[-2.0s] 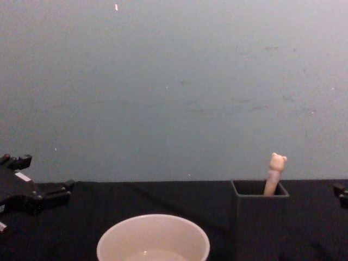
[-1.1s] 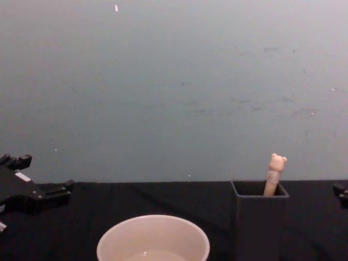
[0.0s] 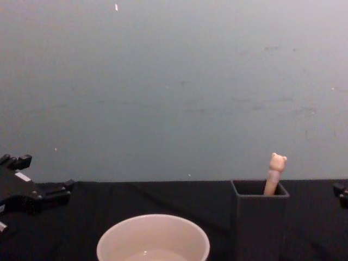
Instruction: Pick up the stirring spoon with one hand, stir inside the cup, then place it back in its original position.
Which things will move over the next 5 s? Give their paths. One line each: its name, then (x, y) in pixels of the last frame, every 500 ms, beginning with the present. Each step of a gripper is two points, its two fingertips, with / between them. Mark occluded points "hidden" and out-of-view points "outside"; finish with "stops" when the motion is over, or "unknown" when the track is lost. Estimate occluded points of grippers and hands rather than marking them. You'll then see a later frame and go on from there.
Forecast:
metal spoon with bear-shaped handle: (265, 204) (265, 204) (265, 204) (265, 204) (265, 204) (265, 204) (265, 204) (265, 204) (265, 202) (262, 185) (266, 141)
robot's right gripper: (340, 189)/outside (340, 189)/outside (337, 182)/outside (312, 176)/(345, 164) (276, 179)/(306, 169) (255, 172)/(285, 163) (254, 171)/(283, 162) (260, 169)/(277, 164) (267, 167)/(273, 165) (263, 149)/(269, 146) (271, 98)/(278, 96)

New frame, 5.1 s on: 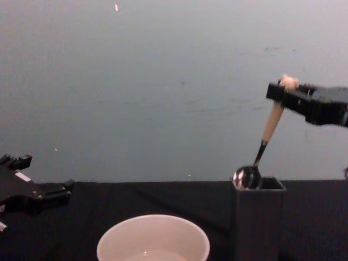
metal spoon with bear-shaped handle: (266, 135) (255, 106) (206, 131) (182, 174) (168, 199) (158, 212) (166, 210) (180, 214) (150, 224) (161, 207) (179, 209)
robot's right gripper: (273, 90)/(280, 87) (266, 56)/(273, 54) (211, 75)/(218, 72) (181, 132)/(188, 126) (163, 160)/(170, 152) (152, 173)/(159, 165) (161, 171)/(167, 163) (179, 173)/(185, 164) (146, 184)/(153, 175) (156, 165)/(163, 158) (174, 168)/(181, 161)

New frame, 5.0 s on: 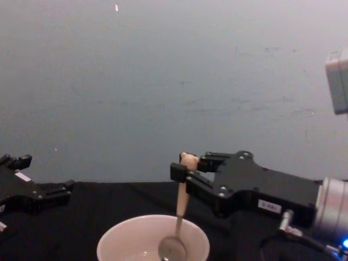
metal spoon with bear-shaped handle: (181, 209) (172, 227) (151, 219) (168, 215) (179, 217) (164, 230) (151, 210) (166, 206) (177, 211) (170, 228) (150, 225)
robot's right gripper: (176, 169)/(183, 162) (163, 194)/(169, 185) (144, 178)/(152, 169) (156, 168)/(164, 161) (178, 175)/(185, 167) (152, 193)/(160, 184) (145, 167)/(152, 160) (160, 164)/(167, 157) (175, 168)/(182, 161) (164, 191)/(171, 182) (139, 181)/(147, 173)

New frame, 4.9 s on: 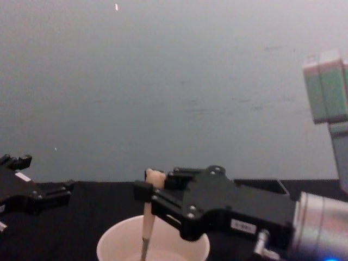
metal spoon with bear-shaped handle: (147, 229) (162, 211) (172, 186) (199, 143) (244, 105) (259, 109) (266, 124) (270, 144) (259, 178) (257, 200) (257, 201)
robot's right gripper: (140, 186)/(147, 177) (156, 168)/(164, 161) (166, 152)/(174, 146) (200, 78)/(208, 73) (255, 48)/(262, 44) (275, 69)/(282, 63) (279, 80)/(286, 75) (273, 100)/(279, 94) (257, 141)/(263, 135) (252, 161)/(258, 156) (252, 164)/(258, 158)

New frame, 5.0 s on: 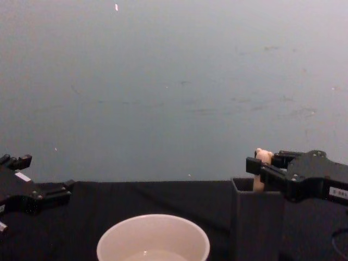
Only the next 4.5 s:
metal spoon with bear-shaped handle: (257, 201) (260, 202) (265, 202) stops
robot's right gripper: (252, 164)/(258, 158) (246, 166)/(260, 155) (240, 171)/(267, 150) (269, 89)/(303, 74) (305, 134)/(344, 123) (292, 182)/(331, 170) (293, 179)/(332, 167) stops

